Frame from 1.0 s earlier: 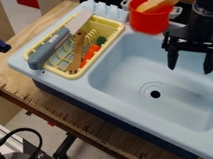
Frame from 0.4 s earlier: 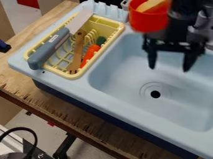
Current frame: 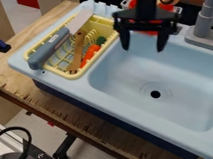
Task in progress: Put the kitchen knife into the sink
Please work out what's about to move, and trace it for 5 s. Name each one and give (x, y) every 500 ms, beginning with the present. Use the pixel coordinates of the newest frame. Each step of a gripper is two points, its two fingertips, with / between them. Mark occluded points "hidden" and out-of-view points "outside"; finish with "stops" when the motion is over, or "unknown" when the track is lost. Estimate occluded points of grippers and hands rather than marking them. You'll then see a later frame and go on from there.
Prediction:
toy kitchen knife with blue-gray handle: (63, 37) (63, 37) (63, 37) (63, 37) (63, 37) (63, 37) (64, 36) (70, 25) (104, 40) (133, 60) (154, 70)
black robot gripper: (126, 50)/(159, 52) (87, 25)/(119, 25) (59, 18)/(89, 19) (39, 29)/(65, 30) (35, 43)/(60, 45) (38, 54)/(61, 56) (47, 54)/(64, 59) (63, 50)/(82, 48) (109, 71)/(128, 64) (152, 87)/(161, 75) (183, 90)/(186, 76)

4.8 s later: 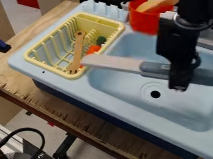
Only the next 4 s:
toy kitchen knife with blue-gray handle: (150, 69) (161, 72) (171, 75) (168, 80) (163, 85) (161, 88) stops
black robot gripper: (178, 91)/(183, 77) (190, 88)/(190, 75) (202, 85)/(198, 73) (195, 89)/(192, 77) (194, 98)/(190, 82) (195, 98)/(192, 78) (194, 88)/(192, 68) (174, 88)/(193, 74) (153, 81)/(187, 78)

